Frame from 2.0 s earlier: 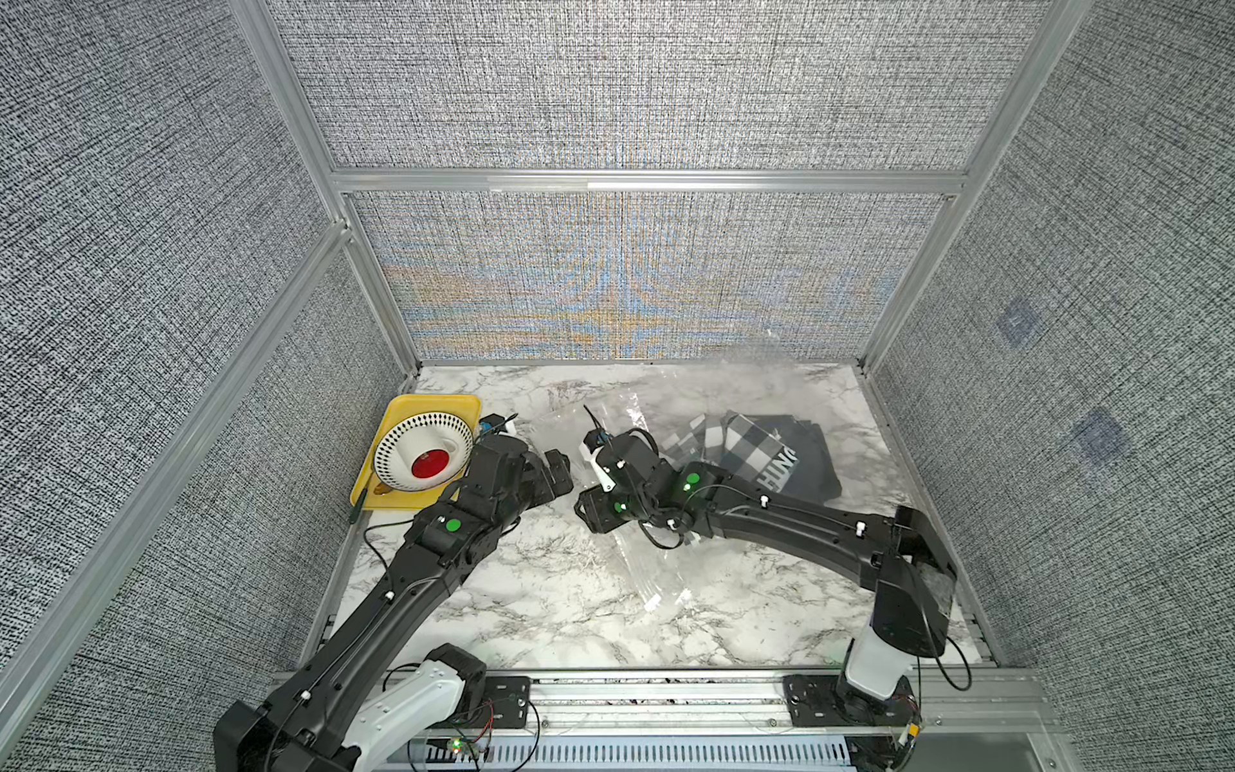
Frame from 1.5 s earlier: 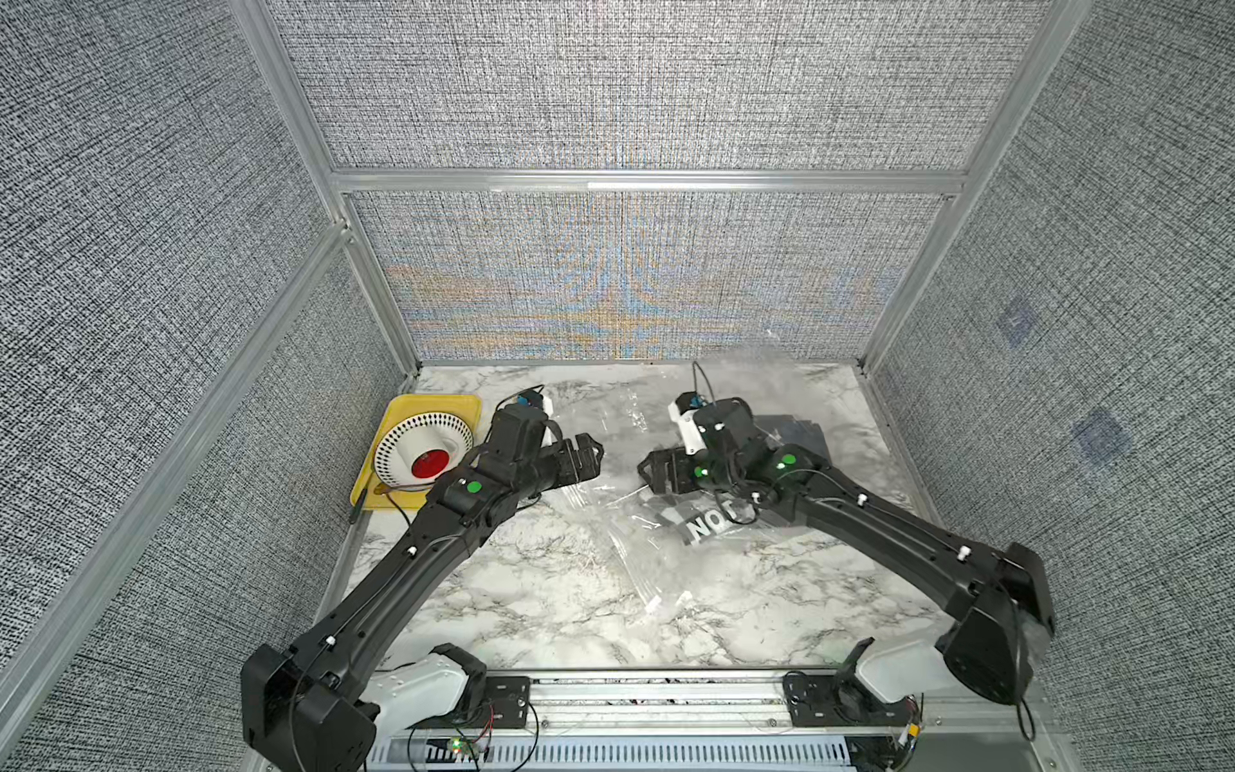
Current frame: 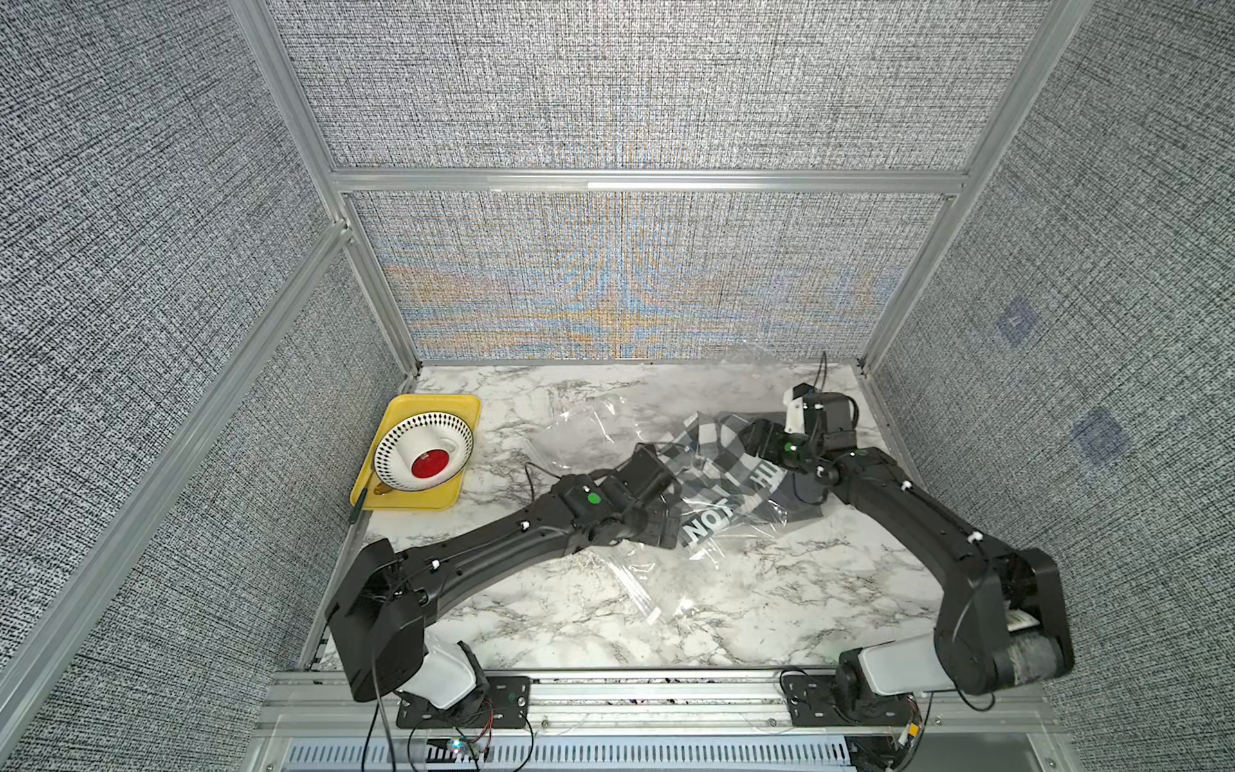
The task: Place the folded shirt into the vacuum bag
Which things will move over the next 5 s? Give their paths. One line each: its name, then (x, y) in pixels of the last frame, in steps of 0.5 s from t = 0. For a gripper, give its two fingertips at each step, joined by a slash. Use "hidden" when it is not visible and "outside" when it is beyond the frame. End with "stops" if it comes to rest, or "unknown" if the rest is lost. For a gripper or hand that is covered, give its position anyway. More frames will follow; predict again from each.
folded grey plaid shirt: (735, 475) (735, 474) (734, 472) (729, 467) (718, 461) (716, 439) stops
robot's left gripper: (625, 515)/(675, 526) (670, 574)/(710, 617) (663, 597)/(673, 612) (635, 584)/(636, 585) (639, 600)/(640, 601) (696, 558)/(729, 582) (610, 451)/(648, 454) (569, 510)/(603, 508) (565, 551)/(601, 548) (562, 526)/(603, 521) (581, 461)/(622, 459)
robot's right gripper: (739, 435)/(770, 445) (829, 472)/(856, 498) (834, 498)/(844, 512) (835, 498)/(835, 498) (812, 473)/(812, 473) (820, 390)/(830, 398) (698, 386)/(708, 393) (695, 444)/(703, 452) (681, 398)/(688, 406) (680, 398)/(688, 407) (704, 456)/(714, 464)

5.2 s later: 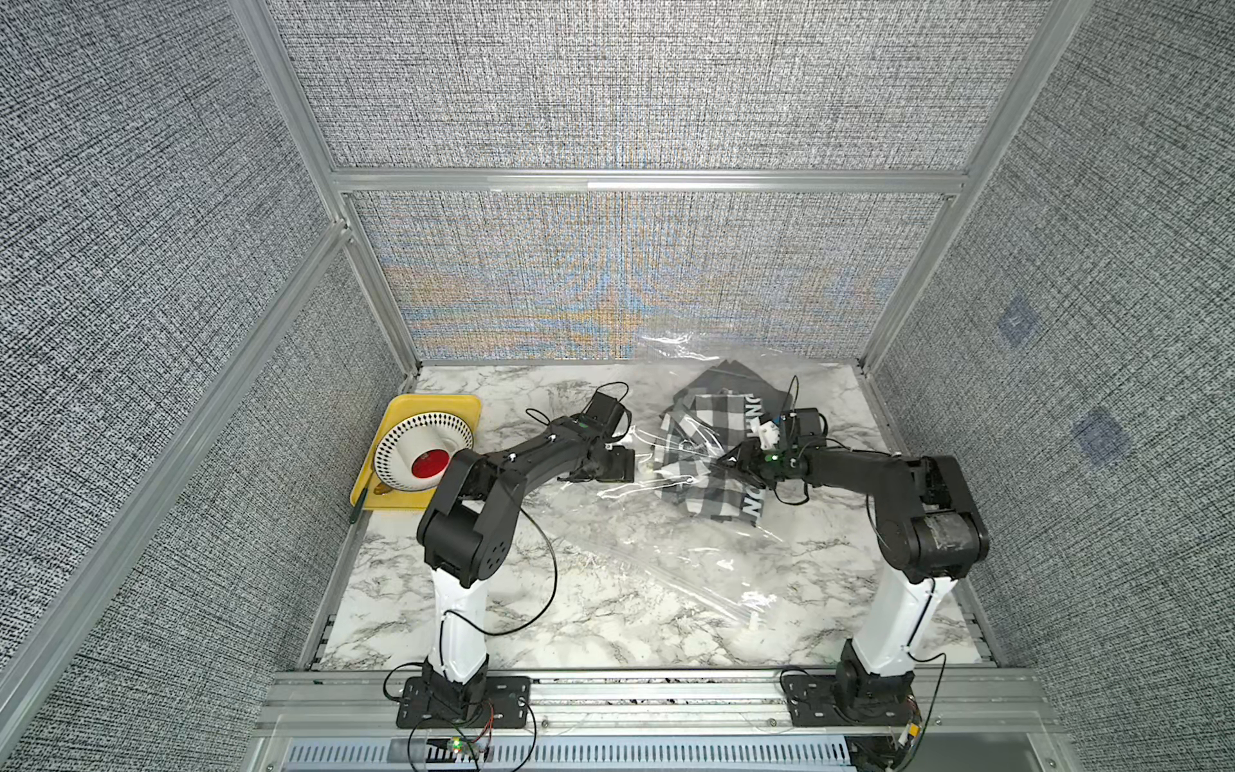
clear plastic vacuum bag: (704, 473) (712, 461) (712, 461) (711, 461) (708, 461) (708, 461) (708, 460) (708, 452) (705, 447) (702, 440) (702, 432)
robot's left gripper: (591, 473)/(629, 473) (585, 496)/(626, 493) (552, 500)/(599, 496) (544, 517)/(588, 505) (547, 520)/(589, 505) (549, 516)/(591, 502) (570, 513)/(617, 513) (630, 500)/(670, 534) (730, 517)/(756, 573) (759, 508)/(777, 547) (760, 495)/(762, 498)
robot's right gripper: (719, 463)/(730, 471) (742, 436)/(756, 445) (806, 505)/(832, 527) (797, 541)/(815, 564) (785, 560)/(794, 573) (782, 557)/(783, 561) (777, 560)/(777, 561) (788, 519)/(788, 520) (782, 499)/(782, 499) (788, 477)/(788, 477) (785, 476)/(785, 476)

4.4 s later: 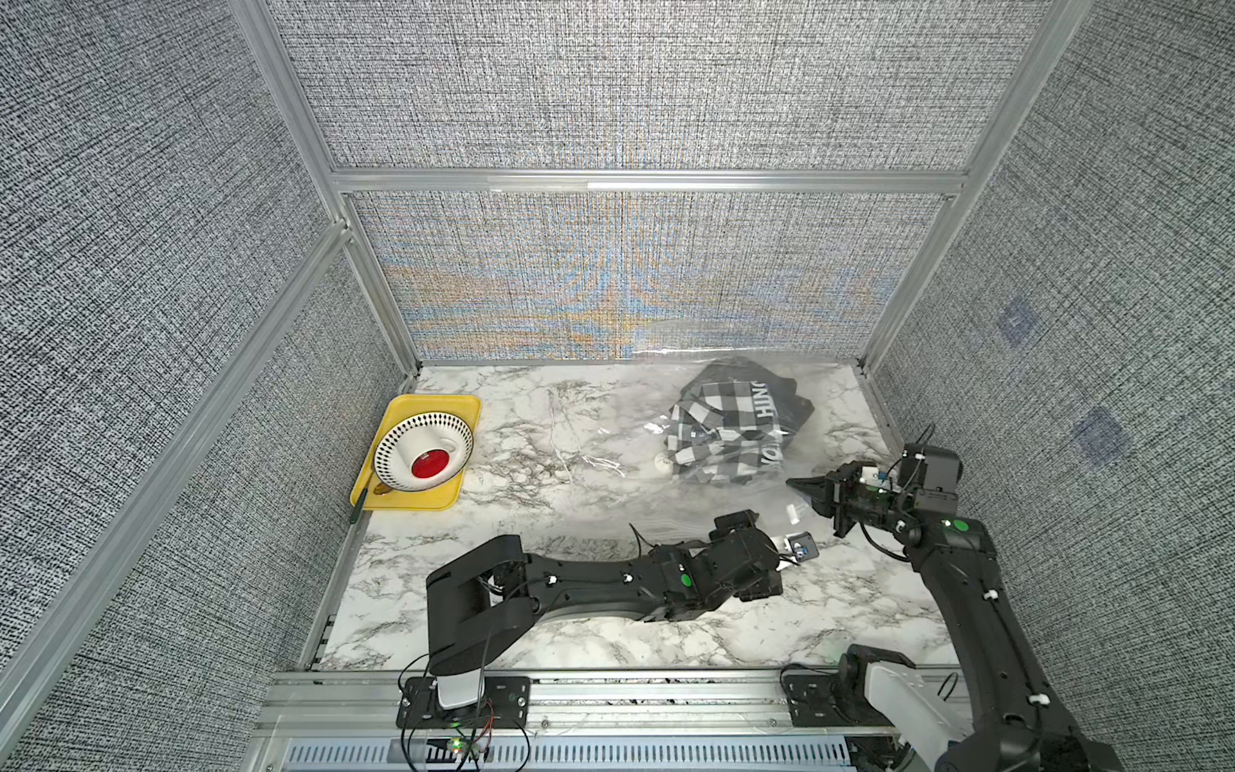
clear plastic vacuum bag: (702, 442) (702, 434) (702, 425) (701, 419) (694, 417) (691, 418) (694, 426) (704, 439) (731, 437) (747, 434) (753, 432)
robot's left gripper: (756, 515)/(775, 562) (761, 497)/(768, 508) (736, 464)/(737, 465) (713, 448)/(714, 449) (705, 456)/(706, 457) (691, 447)/(693, 451) (565, 412)/(614, 435) (507, 436)/(552, 442) (534, 447)/(567, 461) (580, 482)/(612, 511) (629, 514)/(655, 546)
robot's right gripper: (786, 482)/(786, 482) (786, 477)/(786, 477) (792, 440)/(794, 459) (763, 461)/(787, 446) (723, 460)/(743, 433) (710, 454)/(710, 453) (763, 419)/(763, 419) (800, 406)/(800, 406) (827, 379)/(827, 379) (832, 354)/(833, 355) (831, 356)/(831, 356)

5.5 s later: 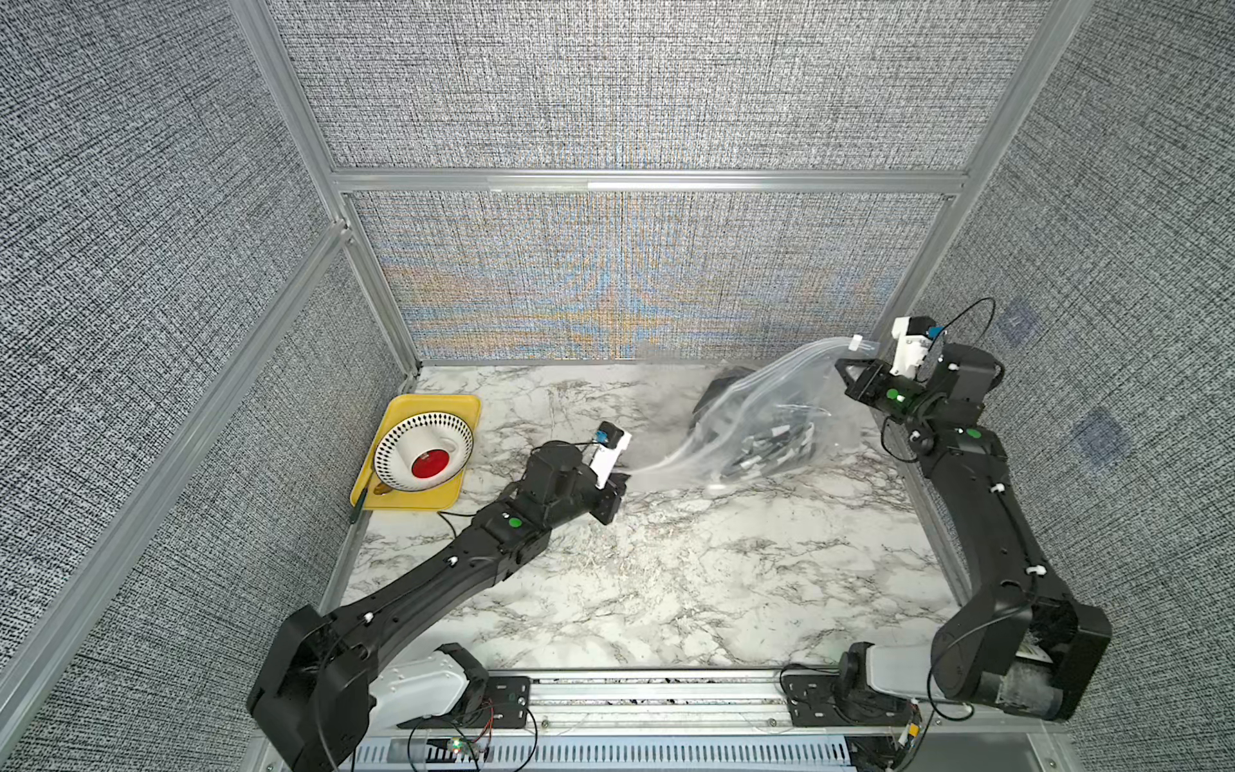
clear plastic vacuum bag: (743, 421) (683, 419) (665, 432) (653, 451) (653, 461) (658, 458) (660, 457) (660, 457) (654, 460) (645, 468) (641, 471)
folded grey plaid shirt: (751, 425) (687, 425) (680, 434) (677, 442) stops
robot's left gripper: (628, 470)/(629, 471) (529, 424)/(530, 424) (506, 433)/(508, 433) (451, 432)/(511, 420) (619, 387)/(668, 418) (734, 384)/(764, 426) (751, 415)/(761, 435) (754, 423)/(759, 432) (741, 421)/(743, 424) (723, 432)/(724, 435) (722, 438)/(724, 441)
robot's right gripper: (837, 361)/(837, 361) (793, 381)/(793, 381) (778, 419)/(778, 419) (757, 444)/(757, 444) (751, 425)/(751, 425) (750, 436)/(750, 436) (748, 439)/(748, 439) (744, 442)/(745, 442) (741, 445)/(746, 442) (735, 445)/(740, 439) (731, 438)/(734, 432)

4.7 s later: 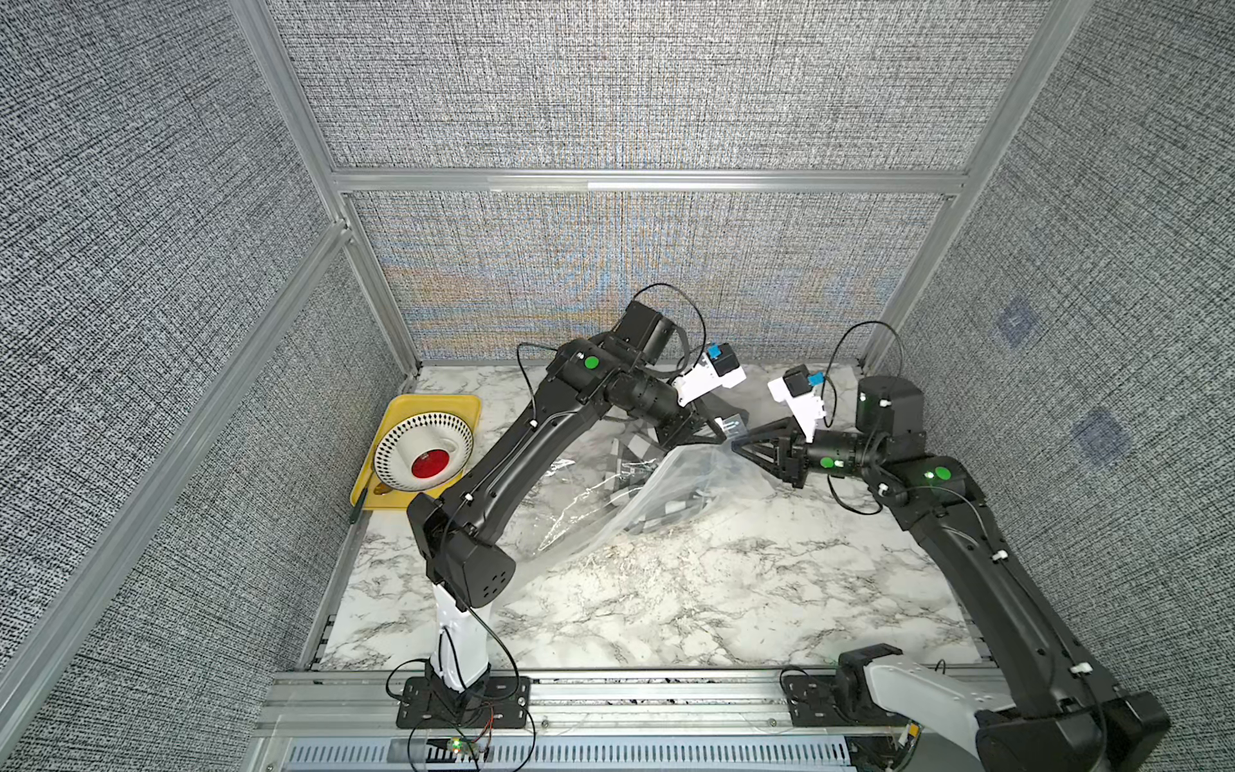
clear plastic vacuum bag: (641, 471) (641, 471) (641, 470) (643, 469) (645, 469) (648, 469) (653, 468) (658, 467) (664, 463) (670, 459) (677, 457)
robot's left gripper: (722, 436)/(723, 439) (721, 437)/(722, 440) (726, 434)/(727, 437) (733, 431)/(734, 434) (728, 434)/(729, 437) (722, 438)/(723, 441) (713, 443)/(714, 446) (697, 452)/(699, 455) (687, 455)/(689, 458) (669, 461)/(671, 463) (661, 463)/(663, 466)
robot's right gripper: (732, 445)/(735, 438) (728, 434)/(728, 434) (738, 431)/(738, 431) (749, 427)/(749, 426) (755, 427)/(755, 427) (761, 426)/(761, 426) (768, 423)/(768, 423) (773, 419)/(773, 419) (783, 412)/(783, 412) (792, 404)/(792, 404) (804, 398)/(804, 397)

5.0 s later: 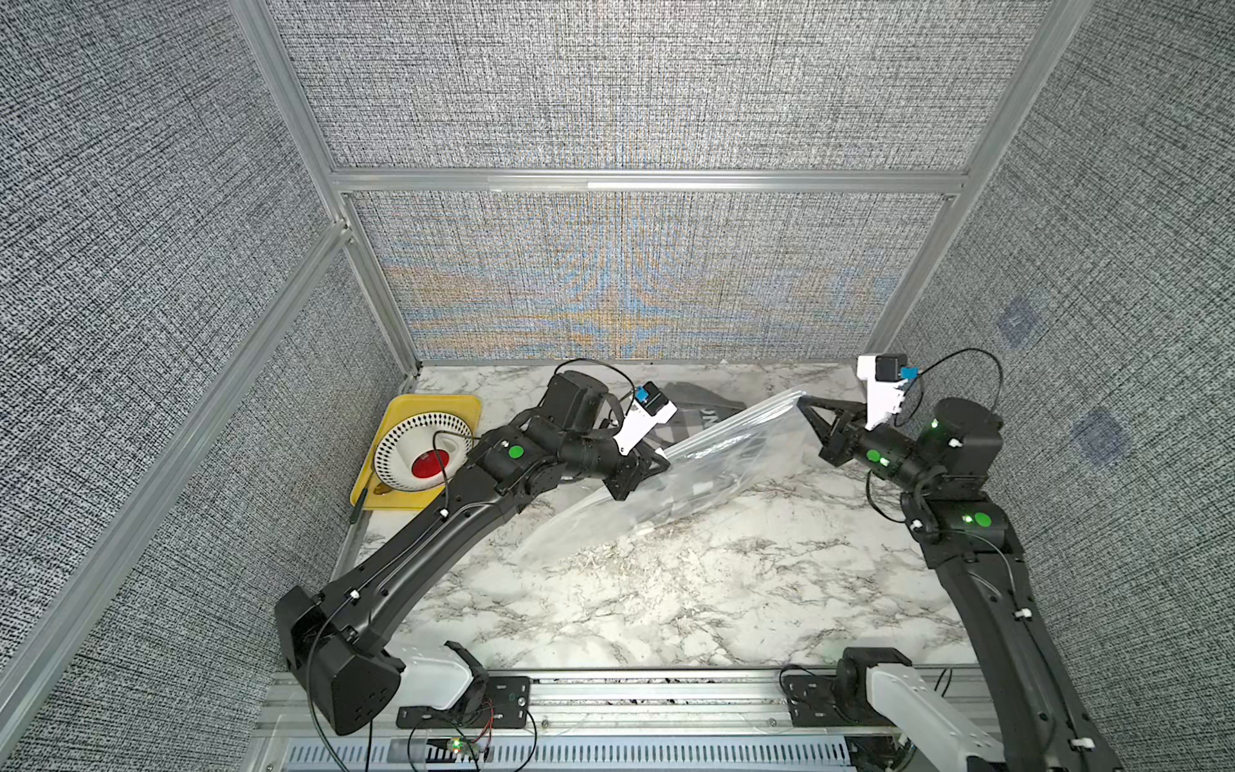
clear plastic vacuum bag: (677, 457) (684, 456) (693, 454) (703, 454) (711, 455) (718, 457) (724, 459) (726, 459) (758, 469) (763, 472) (768, 475)
folded grey plaid shirt: (685, 446) (687, 446) (688, 446) (691, 446) (694, 446) (698, 448) (700, 448) (702, 448) (718, 450) (725, 453) (731, 455)
robot's left gripper: (661, 463)/(663, 466) (660, 463)/(662, 466) (658, 467)/(660, 469) (645, 480)/(648, 483) (644, 485)/(647, 488) (632, 501)/(635, 503) (621, 520)/(624, 522) (610, 531)/(613, 533) (602, 540)/(628, 555) (630, 493)/(663, 502) (694, 469)/(724, 475)
robot's right gripper: (804, 398)/(804, 397) (819, 394)/(819, 394) (835, 390)/(835, 390) (849, 382)/(849, 382) (863, 376)/(863, 376) (867, 376)/(867, 376) (873, 377)/(873, 377) (877, 377)/(877, 377) (901, 379)/(901, 379) (916, 372)/(916, 372) (907, 371)/(907, 371)

